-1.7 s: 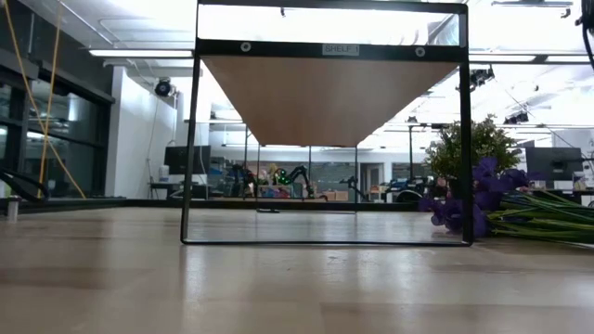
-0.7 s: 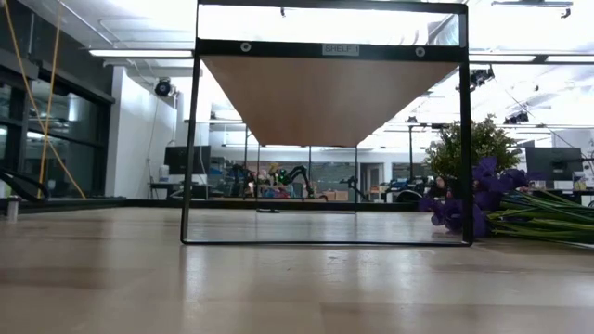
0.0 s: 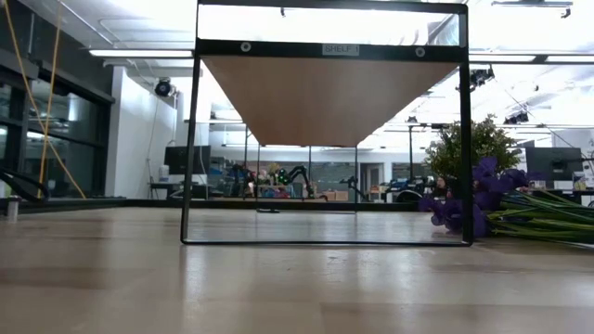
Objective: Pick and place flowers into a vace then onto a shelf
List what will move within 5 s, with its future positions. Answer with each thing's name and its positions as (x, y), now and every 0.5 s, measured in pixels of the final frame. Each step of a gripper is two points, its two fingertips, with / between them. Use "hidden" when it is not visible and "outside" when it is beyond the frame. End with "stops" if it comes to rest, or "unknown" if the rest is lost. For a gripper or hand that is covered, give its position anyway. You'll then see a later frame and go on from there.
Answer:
robot's right gripper: outside (535, 20)/(537, 37) (557, 50)/(558, 65) outside outside outside outside (585, 82)/outside outside (569, 141)/(587, 165) (572, 150)/(590, 173)

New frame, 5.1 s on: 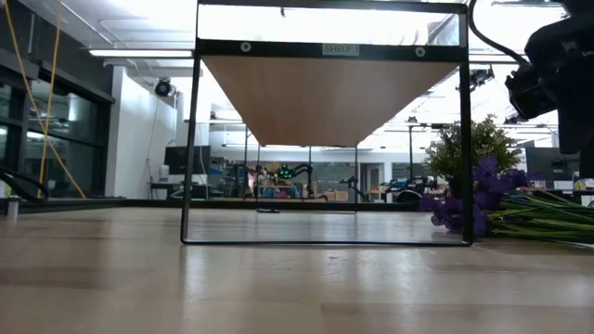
purple flower bouquet: (522, 210) (522, 210) (522, 210) (522, 210) (524, 213) (532, 212) (540, 212) (547, 210) (551, 199) (547, 161) (537, 113)
robot's right gripper: (569, 150)/(587, 175) (574, 152)/(588, 179) outside outside (592, 218)/outside outside outside outside outside outside (592, 122)/(592, 122)

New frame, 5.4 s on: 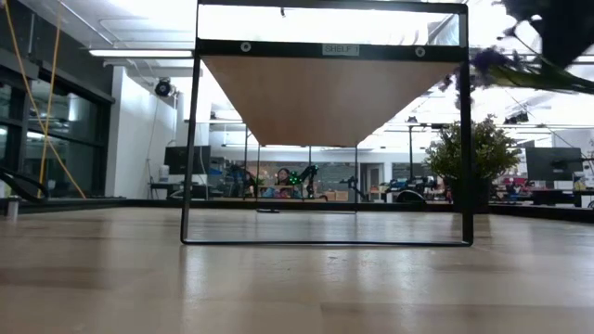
purple flower bouquet: (529, 73) (518, 42) (506, 14) hidden hidden hidden hidden hidden hidden hidden hidden
robot's right gripper: (546, 84)/(546, 84) (493, 39)/(493, 39) outside outside outside outside outside outside outside outside outside

